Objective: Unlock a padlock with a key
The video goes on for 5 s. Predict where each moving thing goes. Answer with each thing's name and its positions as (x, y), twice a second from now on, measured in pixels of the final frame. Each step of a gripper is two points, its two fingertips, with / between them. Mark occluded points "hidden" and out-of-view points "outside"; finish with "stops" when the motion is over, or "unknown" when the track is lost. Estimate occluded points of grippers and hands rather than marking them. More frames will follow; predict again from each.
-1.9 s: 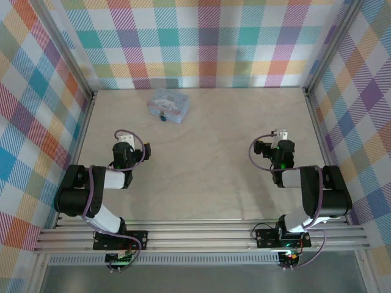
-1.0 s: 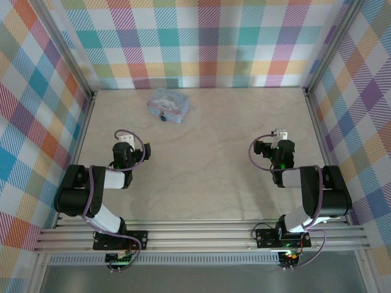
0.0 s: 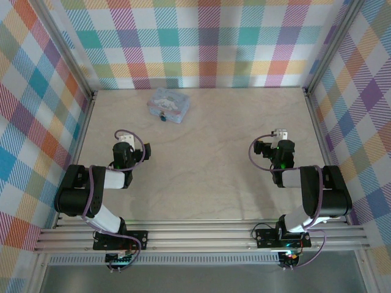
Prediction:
light blue tin box: (168, 106) (168, 106) (168, 106) (168, 106) (176, 108) (207, 117) (239, 125) (236, 132) (225, 135) stops
small blue padlock: (163, 118) (163, 118) (163, 118) (163, 118) (171, 120) (208, 129) (245, 139) (239, 146) (224, 149) (218, 151) (219, 152)
robot's left gripper: (124, 144)/(145, 144) (125, 145)/(146, 145) (126, 117)/(146, 115) (147, 101)/(160, 97) (151, 103)/(162, 101) (188, 115)/(199, 113) (225, 133)/(235, 131) (213, 136)/(224, 135) (194, 134)/(204, 132) (204, 136)/(212, 134) (199, 136)/(211, 135)
robot's right gripper: (261, 138)/(282, 139) (261, 139)/(281, 140) (263, 116)/(283, 121) (242, 128)/(260, 136) (238, 120)/(255, 128) (238, 120)/(255, 128) (249, 127)/(266, 133) (246, 111)/(263, 116) (229, 132)/(238, 135) (232, 136)/(242, 139) (232, 136)/(247, 142)

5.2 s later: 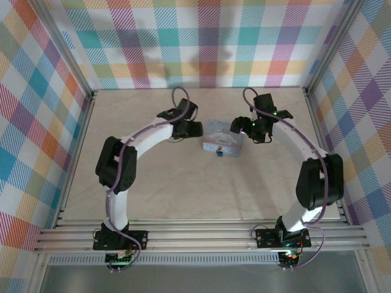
robot's left gripper: (182, 132)/(197, 132) (138, 132)/(149, 128) (121, 138)/(132, 131) (120, 134)/(130, 128) (119, 143)/(127, 136) (119, 137)/(125, 132) (124, 145)/(129, 139) (127, 142)/(128, 141) (118, 136)/(121, 131) (115, 141)/(119, 136) (115, 140)/(120, 134)
robot's right gripper: (235, 129)/(252, 135) (223, 141)/(240, 146) (221, 143)/(238, 148) (221, 144)/(238, 148) (220, 144)/(237, 148) (221, 146)/(238, 149) (225, 148)/(243, 151) (228, 154)/(246, 156) (229, 156)/(248, 159) (233, 161)/(252, 164) (233, 161)/(251, 164)

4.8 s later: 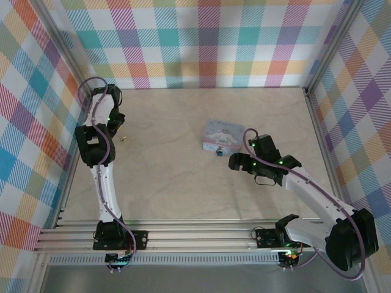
robot's left gripper: (111, 136)/(117, 130) (117, 141)/(123, 135) (116, 145)/(119, 139) (122, 141)/(123, 134) (128, 133)/(135, 127) (124, 133)/(129, 127) (130, 139)/(132, 131) (127, 141)/(128, 134) (127, 141)/(127, 134) (121, 133)/(123, 125) (110, 132)/(116, 129)
robot's right gripper: (233, 161)/(251, 164) (233, 161)/(252, 164) (237, 161)/(256, 165) (242, 162)/(261, 166) (241, 161)/(260, 164) (243, 160)/(262, 165) (244, 163)/(262, 167) (242, 163)/(261, 168) (243, 162)/(262, 167) (242, 162)/(260, 167) (236, 159)/(254, 164)

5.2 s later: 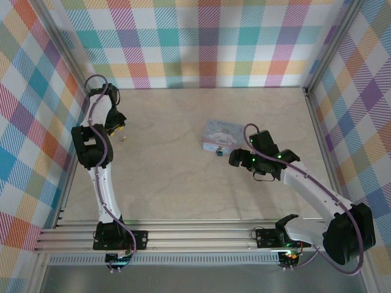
robot's left gripper: (112, 133)/(118, 130) (115, 141)/(121, 137) (115, 138)/(120, 135) (115, 138)/(120, 135) (118, 136)/(124, 133) (116, 147)/(125, 142) (110, 153)/(127, 143) (114, 147)/(122, 141) (117, 144)/(121, 141) (118, 139)/(118, 139) (121, 143)/(121, 143)
robot's right gripper: (234, 158)/(252, 163) (232, 156)/(250, 161) (232, 156)/(250, 161) (235, 153)/(252, 158) (241, 155)/(260, 160) (239, 157)/(257, 161) (200, 141)/(218, 141) (163, 138)/(180, 135) (159, 140)/(175, 137) (158, 141)/(175, 138) (166, 146)/(183, 142)

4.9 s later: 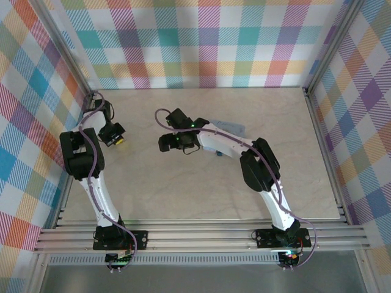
small metal key: (122, 140) (143, 133) (161, 128) (169, 127) (172, 128) (178, 135) (185, 144) (191, 148) (191, 150) (186, 132) (187, 129)
robot's left gripper: (119, 141)/(119, 141) (140, 137)/(140, 137) (158, 127)/(158, 127) (170, 130)/(170, 130) (171, 130)/(171, 130) (169, 133)/(171, 133) (165, 133)/(169, 139) (189, 147)/(190, 150) (187, 145)/(188, 145) (184, 129)/(184, 129) (187, 125)/(187, 125)
robot's right gripper: (164, 145)/(180, 142) (184, 144)/(198, 144) (193, 143)/(205, 141) (176, 140)/(184, 132) (168, 136)/(171, 131) (172, 139)/(172, 139) (186, 151)/(186, 151) (189, 157)/(189, 157) (191, 158)/(195, 150) (202, 134)/(212, 136) (193, 123)/(197, 127)

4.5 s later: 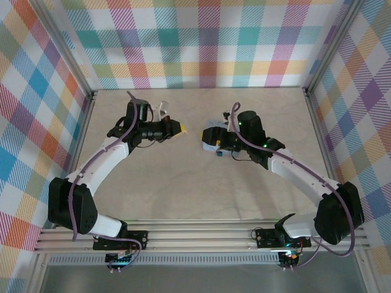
small metal key: (186, 132) (187, 129) (188, 127) (186, 127) (193, 133) (197, 144) (197, 146) (196, 147) (197, 138) (198, 134) (197, 134)
robot's left gripper: (184, 129)/(184, 129) (187, 125)/(187, 125) (187, 124)/(187, 124) (183, 127)/(185, 126) (168, 126)/(175, 131) (189, 144)/(190, 150) (193, 146)/(195, 151) (195, 150)/(195, 150) (197, 138)/(197, 138) (196, 134)/(196, 134) (190, 134)/(195, 135)
robot's right gripper: (202, 134)/(212, 136) (193, 123)/(197, 127) (192, 125)/(192, 126) (190, 126)/(190, 126) (198, 126)/(198, 126) (202, 143)/(202, 143) (200, 145)/(201, 145) (199, 145)/(200, 143) (197, 127)/(204, 128) (198, 127)/(198, 127) (201, 127)/(201, 127)

